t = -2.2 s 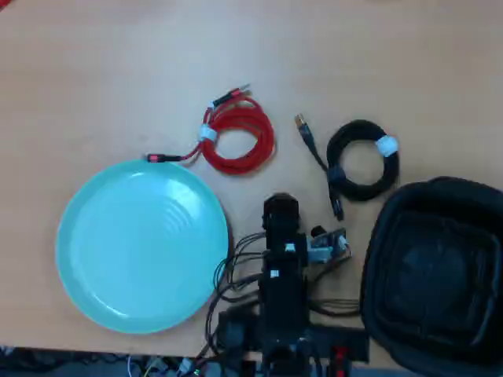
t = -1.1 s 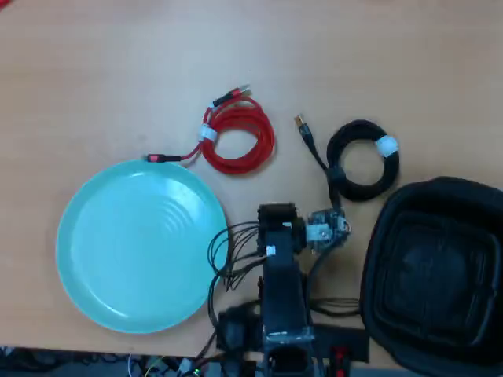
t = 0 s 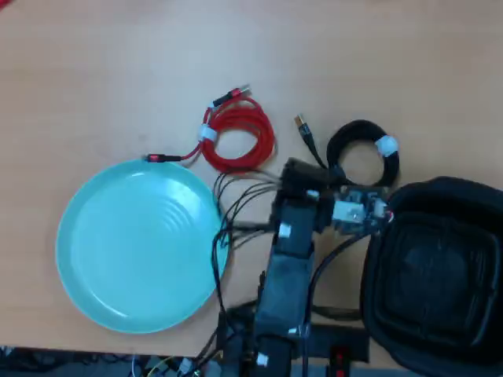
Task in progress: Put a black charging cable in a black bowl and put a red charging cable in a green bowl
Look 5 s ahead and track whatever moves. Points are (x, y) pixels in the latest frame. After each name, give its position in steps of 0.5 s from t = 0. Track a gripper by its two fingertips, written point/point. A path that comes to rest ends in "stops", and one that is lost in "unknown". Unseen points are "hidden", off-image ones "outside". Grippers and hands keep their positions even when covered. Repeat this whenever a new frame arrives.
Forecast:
black coiled charging cable: (356, 161) (356, 161) (356, 161) (356, 161) (356, 161) (354, 157) (351, 153) (348, 147) (352, 141) (375, 168) (404, 221)
black robot gripper: (305, 170)/(300, 192) (333, 152)/(321, 181) (342, 145)/(329, 177) (345, 151)/(331, 180) (343, 157)/(332, 181) (340, 158)/(331, 176) (337, 157)/(331, 170) (334, 154)/(330, 163) (337, 147)/(332, 160) (359, 175)/(353, 184) (380, 229)/(373, 234)

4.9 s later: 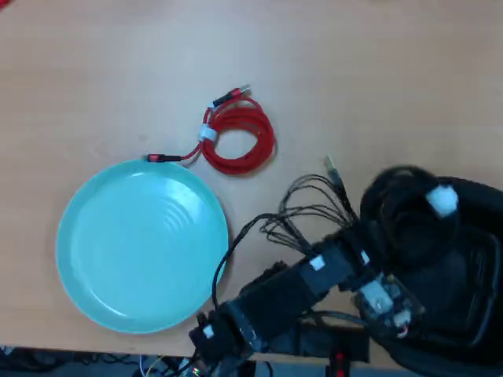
black coiled charging cable: (402, 217) (412, 237) (421, 257) (424, 270) (419, 272) (410, 275) (400, 279) stops
black robot gripper: (378, 225)/(371, 231) (390, 245)/(383, 249) (402, 264)/(395, 267) (418, 277)/(404, 279) (438, 281)/(411, 284) (433, 231)/(403, 245) (409, 145)/(385, 176) (317, 135)/(310, 165) (243, 131)/(249, 160) (243, 143)/(249, 170) (244, 149)/(249, 173)

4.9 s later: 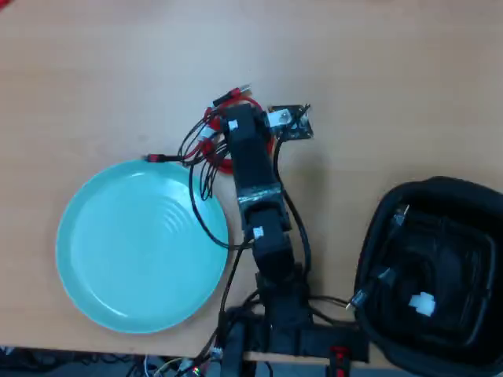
red coiled charging cable: (232, 137) (231, 137) (228, 134) (226, 128) (221, 121) (208, 110) (188, 109) (176, 136) (193, 174) (200, 196) (202, 204)
black robot gripper: (244, 148)/(249, 174) (244, 157)/(247, 171) (241, 157)/(244, 166) (237, 151)/(240, 160) (231, 144)/(234, 153) (220, 131)/(224, 139) (203, 125)/(207, 133) (191, 144)/(196, 152) (205, 178)/(211, 185) (211, 197)/(217, 204) (210, 212)/(215, 218)

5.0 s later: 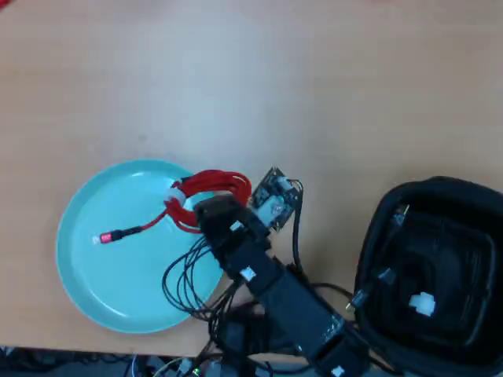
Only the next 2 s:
red coiled charging cable: (202, 204) (183, 218) (168, 229) (170, 229) (165, 225)
black robot gripper: (210, 212)/(215, 218) (193, 226)/(200, 231) (178, 238)/(187, 242) (175, 241)/(186, 245) (165, 227)/(186, 245)

